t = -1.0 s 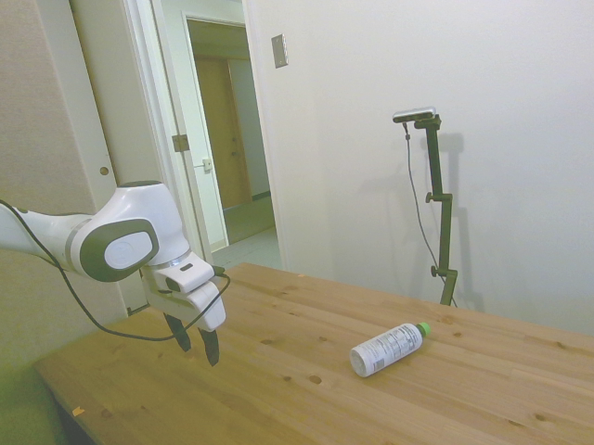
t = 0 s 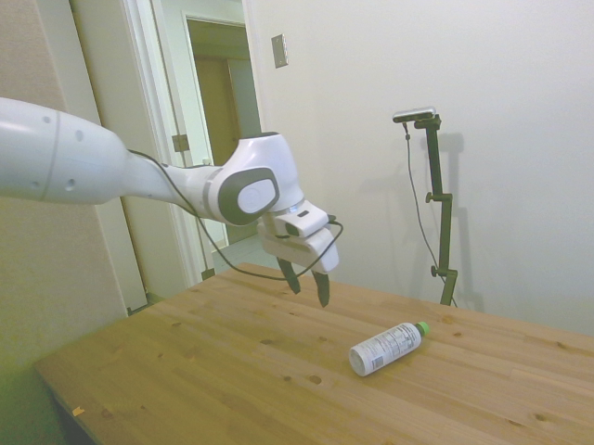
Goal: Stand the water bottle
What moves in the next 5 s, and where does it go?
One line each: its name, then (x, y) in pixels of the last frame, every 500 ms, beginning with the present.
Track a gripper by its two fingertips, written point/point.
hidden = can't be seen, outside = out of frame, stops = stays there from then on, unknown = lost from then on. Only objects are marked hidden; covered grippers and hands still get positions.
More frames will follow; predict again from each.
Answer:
water bottle with green cap: (388, 349) (387, 349) (386, 348) (386, 348) (386, 348) (386, 348) (381, 348) (373, 337) (347, 327) (320, 317) (310, 295)
gripper: (316, 303)/(291, 291) (383, 302)/(357, 292) (408, 307)/(382, 297) (428, 325)/(401, 312) (428, 335)/(402, 323) (425, 337)/(402, 325) (421, 338)/(407, 331) (407, 314)/(400, 311) (378, 283)/(371, 281) (341, 273)/(334, 271) (323, 260)/(317, 258)

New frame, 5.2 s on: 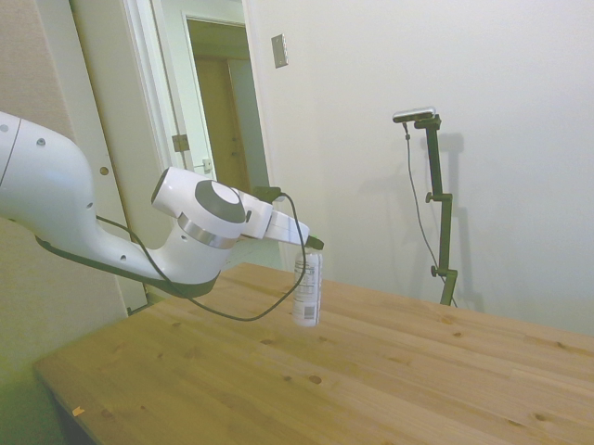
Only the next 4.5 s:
water bottle with green cap: (307, 286) (318, 286) (331, 289) (342, 294) (344, 297) stops
gripper: (319, 247)/(313, 246) (325, 249)/(319, 247) (337, 246)/(332, 244) (348, 258)/(343, 256) (351, 261)/(346, 259) (350, 270)/(341, 266) (340, 266)/(322, 256) (313, 279)/(295, 266) (276, 288)/(258, 276) (302, 281)/(277, 268)

